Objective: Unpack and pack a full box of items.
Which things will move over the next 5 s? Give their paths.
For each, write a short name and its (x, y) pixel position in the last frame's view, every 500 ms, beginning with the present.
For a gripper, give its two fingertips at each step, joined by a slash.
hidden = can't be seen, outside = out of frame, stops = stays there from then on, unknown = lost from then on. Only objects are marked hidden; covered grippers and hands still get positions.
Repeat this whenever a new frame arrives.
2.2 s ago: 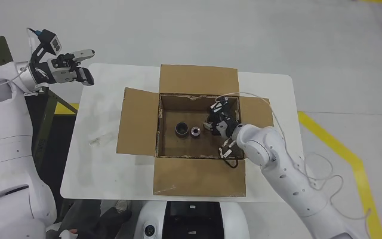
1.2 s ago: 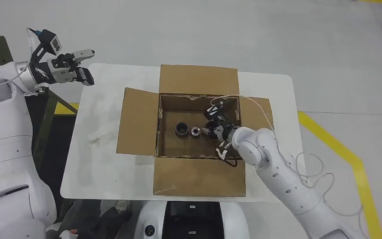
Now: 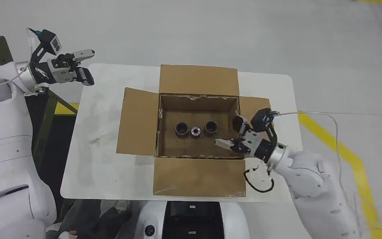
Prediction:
robot's right gripper: (214, 143)/(234, 120) (257, 138)/(263, 122) (274, 137)/(276, 126) (274, 137)/(276, 126) (274, 137)/(276, 126) (277, 127)/(278, 127) (282, 128)/(273, 132) (290, 131)/(272, 131) (271, 138)/(256, 132) (231, 144)/(231, 136) (213, 148)/(220, 138)

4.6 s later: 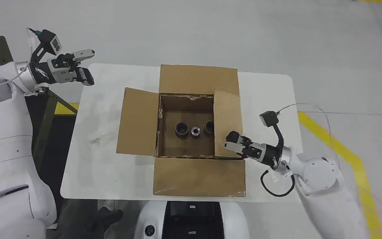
cardboard box: (192, 130) (192, 130) (192, 130) (192, 130) (192, 130) (192, 130) (192, 130) (192, 130) (192, 130) (195, 130) (199, 131)
robot's left gripper: (97, 76)/(91, 51) (97, 76)/(91, 51) (97, 76)/(91, 51) (97, 76)/(91, 51) (97, 76)/(91, 51) (97, 76)/(91, 51) (98, 76)/(93, 52) (119, 96)/(116, 81) (133, 95)/(128, 79) (147, 94)/(141, 75) (166, 98)/(166, 78)
robot's right gripper: (226, 146)/(227, 137) (212, 148)/(220, 139) (213, 145)/(220, 136) (253, 130)/(251, 127) (280, 125)/(272, 127) stops

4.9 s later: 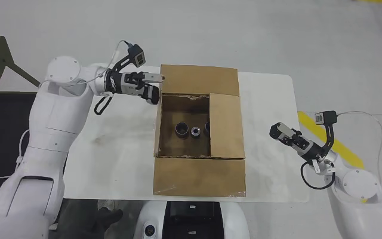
robot's left gripper: (163, 97)/(162, 77) (172, 102)/(177, 85) (178, 111)/(189, 100) (176, 112)/(189, 102) (162, 83)/(167, 63) (157, 75)/(163, 57) (157, 75)/(163, 57) (156, 74)/(160, 53) (154, 79)/(161, 59) (164, 77)/(169, 57) (168, 69)/(163, 42)
robot's right gripper: (280, 125)/(272, 127) (280, 125)/(272, 127) (280, 125)/(272, 127) (280, 125)/(272, 127) (280, 125)/(272, 127) (280, 125)/(272, 127) (280, 125)/(272, 127) (278, 125)/(271, 127) (278, 127)/(269, 129) (273, 132)/(264, 134) (273, 132)/(264, 135)

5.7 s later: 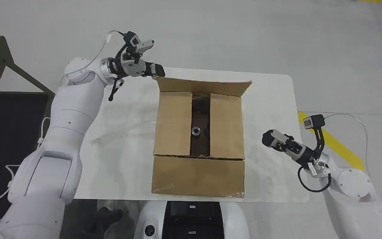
robot's left gripper: (167, 71)/(151, 41) (167, 84)/(150, 50) (170, 99)/(159, 67) (168, 108)/(166, 80) stops
robot's right gripper: (273, 132)/(264, 135) (273, 132)/(264, 135) (273, 132)/(264, 135) (273, 132)/(264, 135) (273, 132)/(264, 135) (273, 132)/(264, 135) (273, 132)/(264, 135) (271, 133)/(263, 136) (256, 160)/(254, 162) (238, 175)/(239, 178) (242, 178)/(234, 181)

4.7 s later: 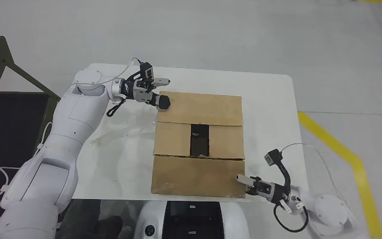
cardboard box: (199, 143) (200, 137) (200, 130) stops
robot's left gripper: (168, 106)/(168, 80) (168, 106)/(168, 80) (168, 106)/(168, 80) (168, 106)/(168, 80) (168, 106)/(168, 80) (168, 106)/(168, 80) (168, 106)/(168, 80) (168, 106)/(168, 80) (168, 106)/(168, 80) (169, 103)/(167, 77) (157, 101)/(144, 76)
robot's right gripper: (238, 177)/(235, 181) (243, 174)/(234, 176) (245, 157)/(233, 160) (246, 134)/(233, 143) (242, 121)/(232, 132) (243, 111)/(235, 125) (242, 111)/(237, 126) stops

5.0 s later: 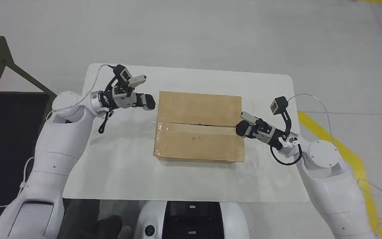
robot's left gripper: (157, 101)/(144, 76) (138, 108)/(114, 88) (132, 113)/(108, 96) (123, 120)/(100, 103) (99, 132)/(79, 110) (102, 137)/(87, 110) (112, 140)/(102, 112) (113, 135)/(102, 107) (120, 135)/(113, 110) (118, 126)/(104, 109) (131, 136)/(108, 116)

